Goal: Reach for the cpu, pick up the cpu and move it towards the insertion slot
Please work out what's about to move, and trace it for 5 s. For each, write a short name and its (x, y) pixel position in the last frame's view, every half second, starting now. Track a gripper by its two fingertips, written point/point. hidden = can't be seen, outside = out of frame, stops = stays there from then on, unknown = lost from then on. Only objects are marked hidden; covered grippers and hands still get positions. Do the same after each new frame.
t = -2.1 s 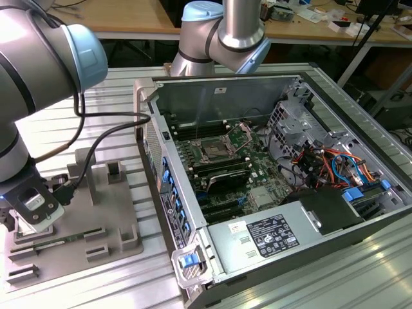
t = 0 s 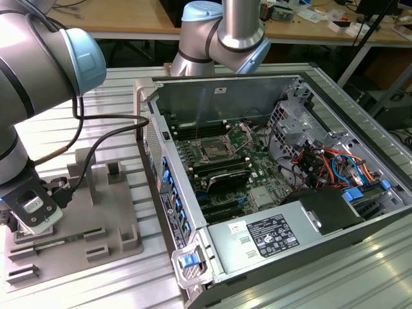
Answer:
gripper: (53, 217)/(19, 226) (53, 217)/(20, 226) (51, 218)/(22, 226) (51, 218)/(22, 225) (50, 217)/(21, 224) (49, 215)/(19, 222) (47, 213)/(18, 220) stops

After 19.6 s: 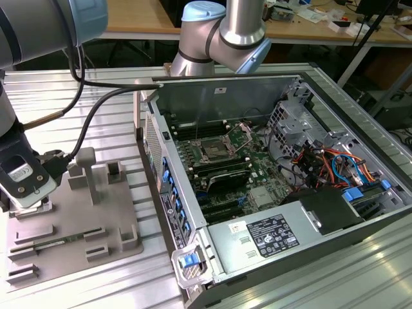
silver square CPU: (28, 207) (27, 205) (25, 203) (23, 199) (22, 198) (21, 198) (21, 197) stops
gripper: (45, 199)/(12, 206) (44, 198)/(12, 205) (43, 195)/(9, 203) (42, 193)/(8, 200) (41, 192)/(7, 199) (41, 191)/(6, 199) (41, 191)/(6, 198) stops

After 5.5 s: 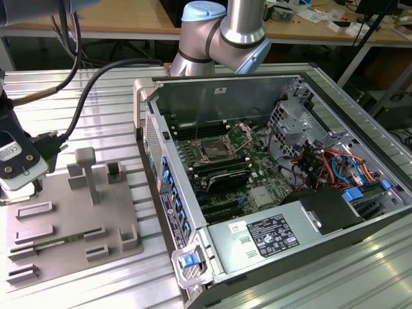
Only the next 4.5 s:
silver square CPU: (19, 194) (19, 193) (18, 193) (18, 192) (18, 192) (17, 190) (16, 189) (15, 188) stops

